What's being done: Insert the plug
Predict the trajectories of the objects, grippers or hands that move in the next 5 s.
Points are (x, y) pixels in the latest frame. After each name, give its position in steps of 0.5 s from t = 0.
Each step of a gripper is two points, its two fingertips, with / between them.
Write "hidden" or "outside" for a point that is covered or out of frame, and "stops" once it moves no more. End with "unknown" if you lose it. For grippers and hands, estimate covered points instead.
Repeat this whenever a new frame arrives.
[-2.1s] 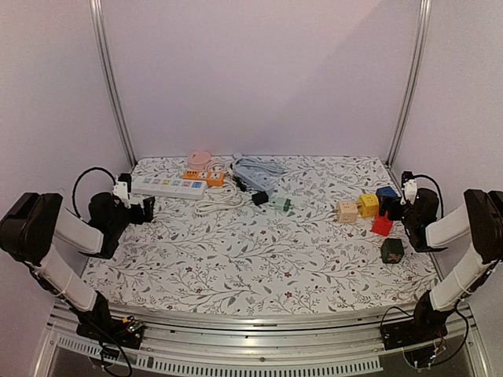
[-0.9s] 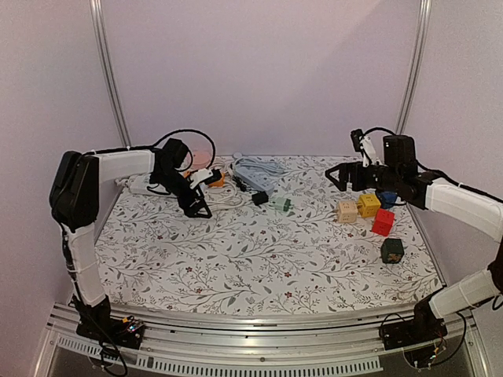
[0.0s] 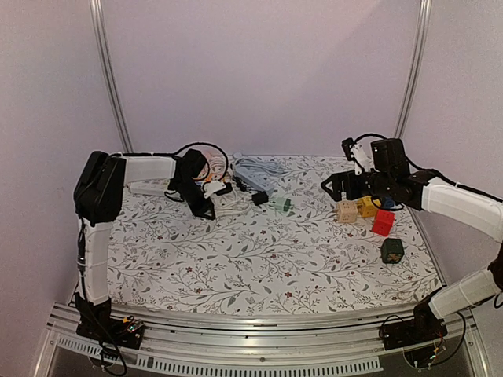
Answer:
orange power strip: (204, 177) (260, 223) (266, 228) (270, 233) (267, 243) (257, 264) stops
robot's left gripper: (212, 217)/(213, 218) (245, 281)/(246, 289) (244, 211)/(246, 224) (170, 178)/(184, 183) (170, 184)/(182, 190) (178, 198)/(188, 207) (226, 184)/(237, 198) (246, 191)/(254, 209) (253, 194)/(258, 210) (257, 199)/(259, 206) (248, 185)/(250, 192)
robot's right gripper: (322, 185)/(345, 180) (335, 181)/(362, 179) (300, 203)/(326, 201) (257, 235)/(283, 224) (267, 249)/(276, 241) (270, 277)/(267, 262) (267, 268)/(265, 235) (280, 244)/(292, 215) (282, 237)/(296, 210) (286, 229)/(304, 205) (286, 187)/(303, 195)

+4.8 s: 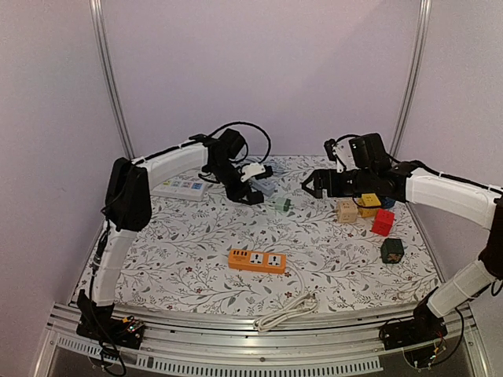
black power adapter: (255, 198) (257, 192) (268, 191) (280, 190) (284, 211) (278, 249) (275, 254) (275, 257) (276, 259) (272, 258) (272, 257)
robot's left gripper: (250, 197)/(252, 203) (251, 191)/(253, 199) (251, 192)/(252, 199) (245, 188)/(248, 212) (212, 211)/(215, 233) (211, 229)/(216, 248) (212, 232)/(218, 250) (212, 232)/(218, 250) (211, 232)/(218, 249) (209, 229)/(215, 247) (199, 184)/(210, 201)
robot's right gripper: (300, 188)/(323, 188) (264, 178)/(273, 190) (254, 188)/(259, 197) (258, 192)/(260, 197) (288, 214)/(292, 210) (278, 259)/(280, 252) (273, 259)/(274, 252) (274, 260)/(275, 253) (276, 266)/(276, 259) (272, 267)/(273, 256) (273, 262)/(278, 231)

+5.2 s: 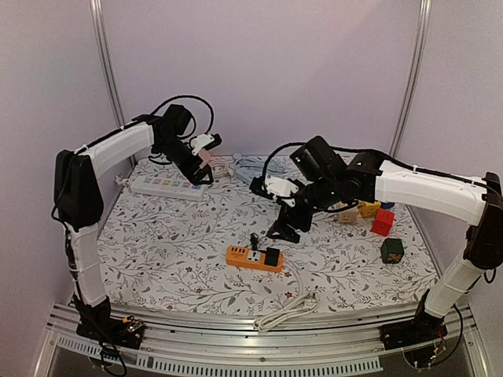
mint green plug: hidden (282, 204) hidden hidden hidden (229, 174) (235, 175) (233, 210) (248, 252) (250, 251) (253, 251)
robot's left gripper: (196, 167)/(211, 183) (187, 172)/(203, 185) (183, 181)/(200, 193) (184, 182)/(201, 192) (199, 163)/(213, 171) (219, 166)/(227, 169) (227, 174)/(230, 174) (223, 205)/(225, 208) (242, 249)/(240, 256) (244, 246)/(242, 252) (246, 249)/(244, 255)
robot's right gripper: (269, 235)/(279, 204) (278, 181)/(302, 170) (279, 213)/(295, 199) (281, 214)/(287, 208) (261, 195)/(267, 186) (232, 182)/(239, 171) (233, 181)/(240, 170) (259, 193)/(278, 172) (289, 202)/(310, 191) (291, 196)/(313, 186) (292, 198)/(314, 187)

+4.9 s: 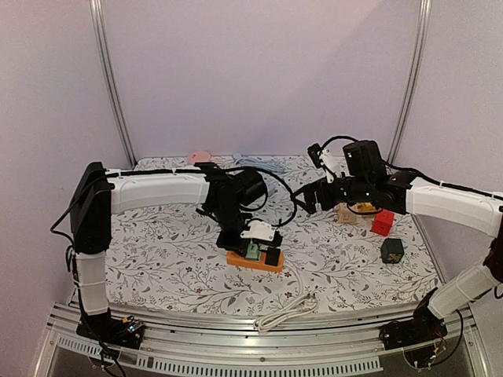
mint green plug: (252, 251) (257, 251) (252, 226) (252, 210) (254, 205) (256, 205) (264, 208) (279, 213) (281, 212) (282, 212) (272, 223)
robot's left gripper: (246, 249)/(244, 255) (251, 248)/(249, 254) (245, 227)/(244, 234) (244, 208)/(243, 214) (248, 206)/(247, 213) (248, 206)/(247, 213) (234, 191)/(229, 224) (271, 195)/(265, 224) (279, 204)/(276, 217) (281, 208)/(279, 215) (262, 224)/(261, 231)
robot's right gripper: (291, 198)/(313, 187) (288, 200)/(305, 189) (291, 222)/(299, 199) (262, 233)/(266, 208) (256, 212)/(257, 199) (256, 210)/(256, 203) (268, 212)/(269, 204) (282, 219)/(283, 209) (282, 219)/(283, 209) (282, 220)/(284, 210) (301, 208)/(317, 183)

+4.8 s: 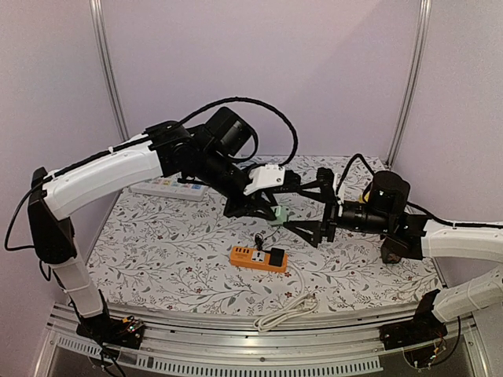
orange power strip: (258, 259) (258, 259) (258, 259) (260, 257) (261, 255) (263, 255) (266, 255) (266, 254) (267, 253) stops
black power adapter: (277, 257) (277, 257) (277, 256) (277, 255) (278, 254) (280, 254) (282, 253) (282, 252) (282, 251) (284, 249) (285, 247)
mint green plug: (277, 215) (264, 236) (256, 251) (258, 250) (256, 241) (259, 245) (263, 247) (264, 246) stops
robot's left gripper: (275, 209)/(274, 216) (254, 245)/(252, 251) (257, 247)/(255, 252) (261, 247)/(260, 253) (255, 236)/(253, 242) (259, 238)/(257, 244) (264, 244)/(262, 249) (264, 240)/(261, 245) (262, 239)/(260, 245) (264, 241)/(261, 246) (266, 242)/(264, 247)
robot's right gripper: (285, 223)/(295, 191) (311, 210)/(330, 192) (315, 215)/(336, 200) (316, 216)/(337, 200) (296, 218)/(314, 209) (278, 222)/(293, 218) (277, 229)/(291, 225) (285, 240)/(298, 234) (284, 260)/(298, 242) (284, 263)/(299, 245) (289, 252)/(304, 232)

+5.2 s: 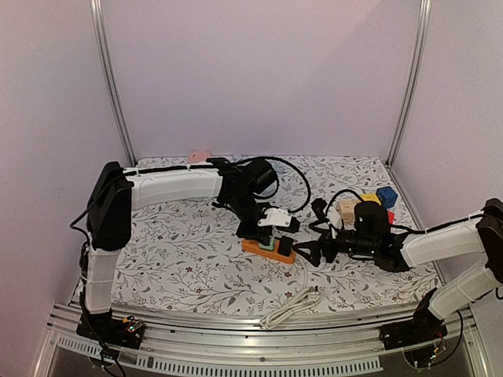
orange power strip: (269, 250) (269, 248) (269, 248) (269, 248) (269, 248) (269, 248) (269, 248) (269, 248) (269, 247) (272, 242) (273, 240)
mint green plug: (266, 243) (267, 242) (267, 242) (267, 242) (267, 241) (267, 241) (267, 241) (267, 241) (267, 241) hidden (270, 233)
robot's left gripper: (266, 242)/(265, 247) (267, 242)/(265, 248) (267, 242)/(265, 248) (266, 240)/(264, 252) (261, 237)/(256, 257) (219, 200)/(220, 219) (180, 214)/(187, 229) (176, 226)/(186, 240) (179, 224)/(188, 237) stops
robot's right gripper: (293, 247)/(309, 227) (302, 241)/(318, 221) (303, 242)/(319, 221) (302, 242)/(319, 221) (301, 239)/(318, 218) (285, 212)/(298, 195) (264, 241)/(273, 223) (263, 239)/(268, 228) (266, 242)/(268, 237) (272, 251)/(272, 251) (256, 235)/(261, 225)

